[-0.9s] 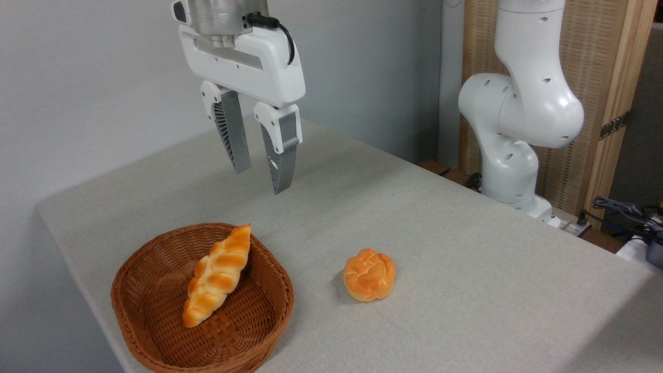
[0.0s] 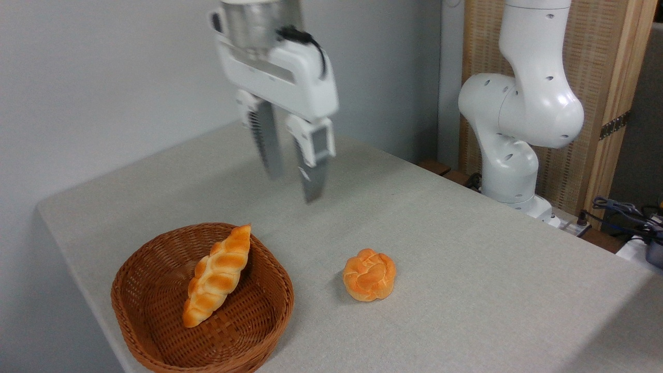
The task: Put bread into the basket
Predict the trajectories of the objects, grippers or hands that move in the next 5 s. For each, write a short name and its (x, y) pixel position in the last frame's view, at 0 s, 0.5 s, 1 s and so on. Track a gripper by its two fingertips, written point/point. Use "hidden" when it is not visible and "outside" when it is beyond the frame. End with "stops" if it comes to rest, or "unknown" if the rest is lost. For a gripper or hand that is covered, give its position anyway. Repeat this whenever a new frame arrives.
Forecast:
round knotted bread roll: (370, 276) (370, 276) (371, 276) (372, 278) (368, 272) (344, 242) (232, 277) (217, 282) (228, 308) (232, 318) (232, 318)
white gripper with gray fingers: (275, 179)/(312, 202) (306, 214)/(336, 238) (338, 249)/(360, 273) (360, 271)/(375, 295) (357, 266)/(369, 285) (333, 232)/(344, 251) (213, 263)/(234, 286) (200, 269)/(221, 293) (196, 263)/(226, 298) (221, 217)/(255, 250) (248, 174)/(283, 199)

